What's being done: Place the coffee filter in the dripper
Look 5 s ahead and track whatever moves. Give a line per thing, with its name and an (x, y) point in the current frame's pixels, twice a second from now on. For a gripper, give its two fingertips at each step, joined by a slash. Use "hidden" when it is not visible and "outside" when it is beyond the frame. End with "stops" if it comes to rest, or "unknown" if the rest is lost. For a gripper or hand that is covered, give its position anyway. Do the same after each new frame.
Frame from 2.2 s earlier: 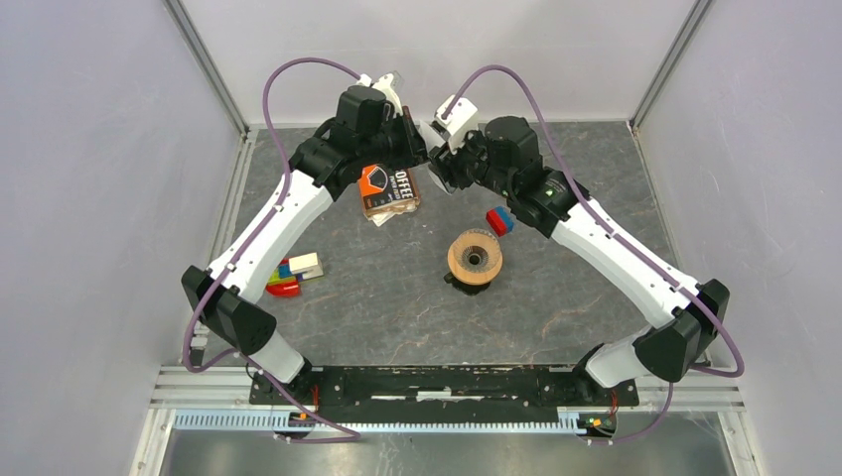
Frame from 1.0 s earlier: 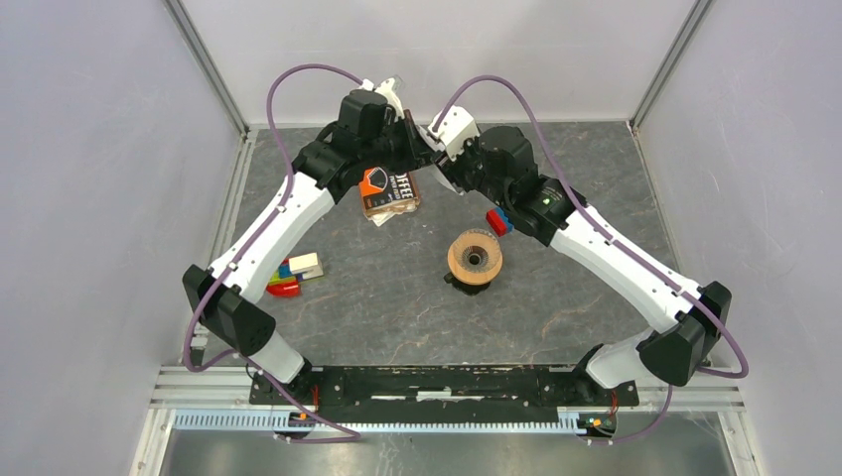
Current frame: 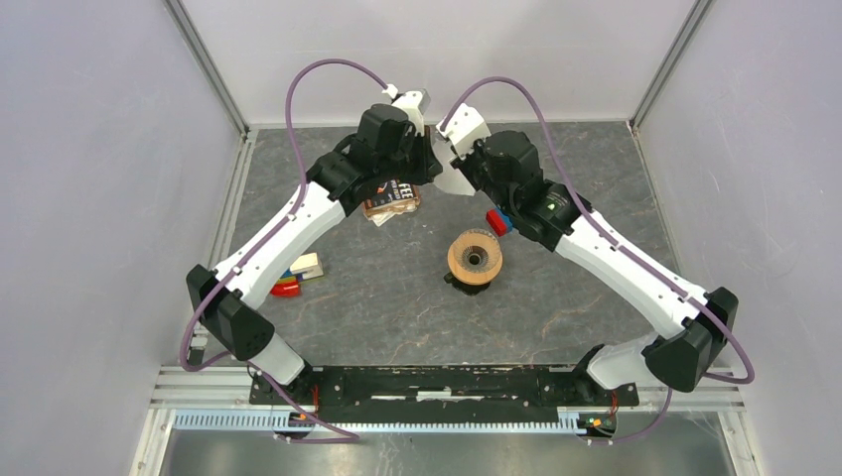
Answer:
white paper coffee filter: (451, 170) (454, 172) (477, 189) (484, 218) (483, 234) (479, 243) (475, 252) stops
robot's left gripper: (441, 167)/(441, 167) (439, 167)/(439, 167) (448, 174)/(466, 185) (430, 169)/(444, 196) (414, 168)/(429, 195) (411, 192)/(423, 215) (409, 215)/(418, 239) stops
robot's right gripper: (469, 150)/(469, 150) (474, 154)/(474, 154) (483, 173)/(483, 173) (487, 206)/(487, 206) (486, 230)/(486, 230) (479, 241)/(479, 241) (477, 242)/(477, 242) (478, 240)/(478, 240) (477, 241)/(477, 241) (475, 245)/(480, 234) (475, 245)/(483, 225)

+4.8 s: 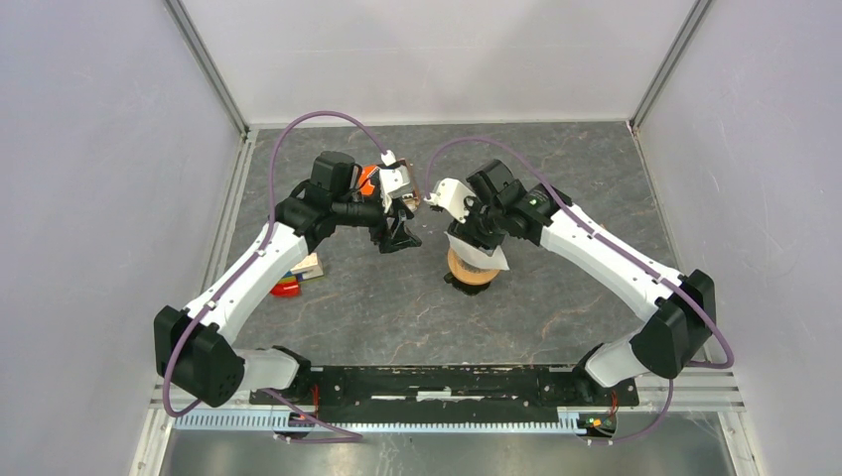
robot's left gripper: (414, 217)/(421, 242) (414, 217)/(421, 242) (414, 218)/(421, 243) (414, 218)/(421, 243) (414, 218)/(421, 243) (415, 219)/(421, 243) (414, 219)/(421, 244) (415, 218)/(422, 242) (428, 212)/(435, 235) (439, 216)/(445, 233) (450, 226)/(453, 232)
robot's right gripper: (475, 245)/(482, 227) (477, 244)/(486, 222) (478, 257)/(486, 235) (477, 262)/(486, 240) (475, 263)/(485, 240) (474, 264)/(485, 239) (472, 253)/(483, 227) (475, 256)/(486, 229) (473, 247)/(485, 219) stops

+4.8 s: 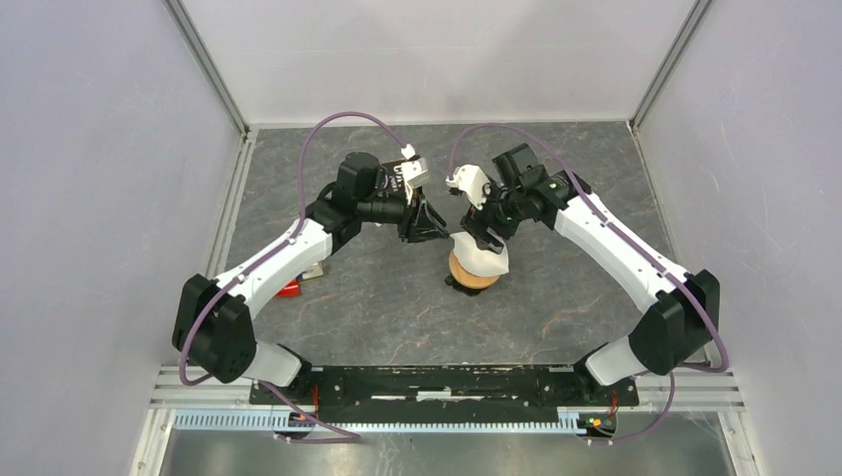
robot's left gripper: (446, 225)/(449, 234) (456, 232)/(458, 236) (458, 234)/(459, 237) (457, 232)/(458, 235) (459, 233)/(459, 235) (462, 232)/(463, 235) (461, 240)/(461, 240) (458, 244)/(458, 244) (456, 246)/(456, 246) (451, 247)/(452, 253) (457, 230)/(457, 241)
robot's right gripper: (479, 246)/(491, 219) (484, 242)/(496, 217) (489, 240)/(494, 228) (490, 237)/(490, 236) (490, 244)/(490, 244) (489, 243)/(489, 243) (489, 245)/(489, 245) (487, 246)/(488, 244) (487, 248)/(492, 237) (488, 245)/(495, 229) (491, 242)/(497, 229)

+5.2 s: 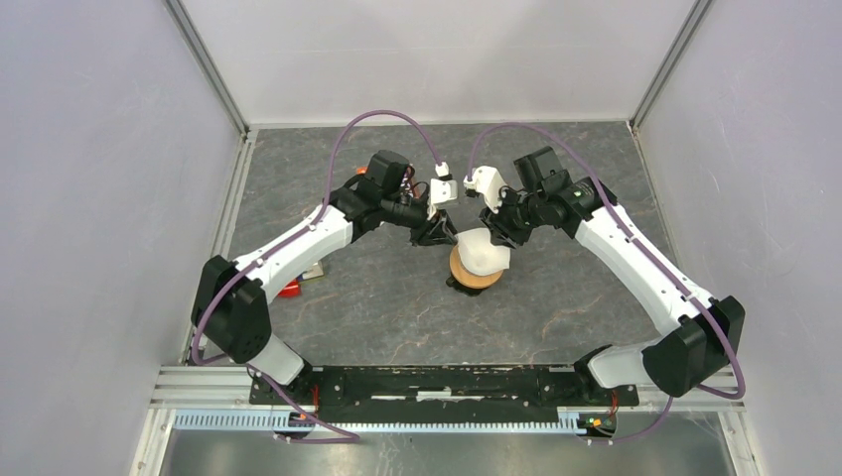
robot's left gripper: (457, 234)/(457, 242) (457, 240)/(457, 240) (458, 242)/(458, 242) (456, 245)/(456, 245) (455, 239)/(455, 249) (451, 220)/(456, 249) (461, 229)/(475, 251) (456, 224)/(472, 248) stops

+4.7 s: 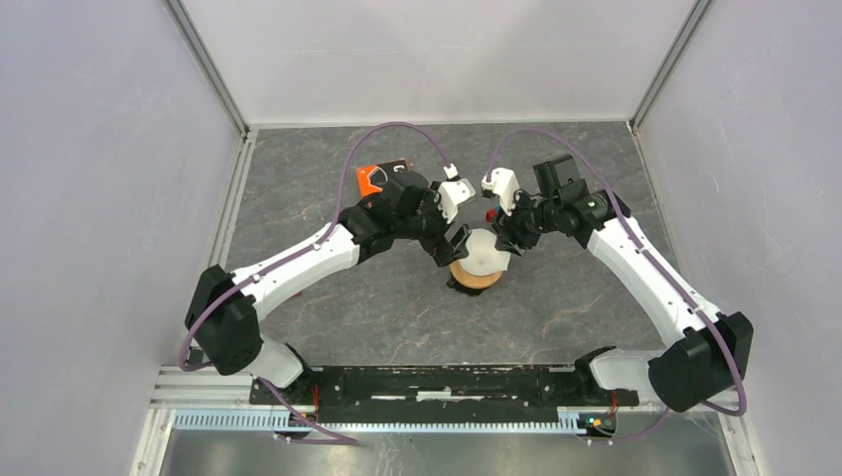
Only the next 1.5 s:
robot's left gripper: (450, 225)/(468, 252) (449, 214)/(467, 245) (414, 183)/(438, 207) (325, 136)/(364, 144)
robot's right gripper: (496, 246)/(504, 230) (496, 237)/(505, 220) (510, 204)/(530, 180) (535, 142)/(575, 120)

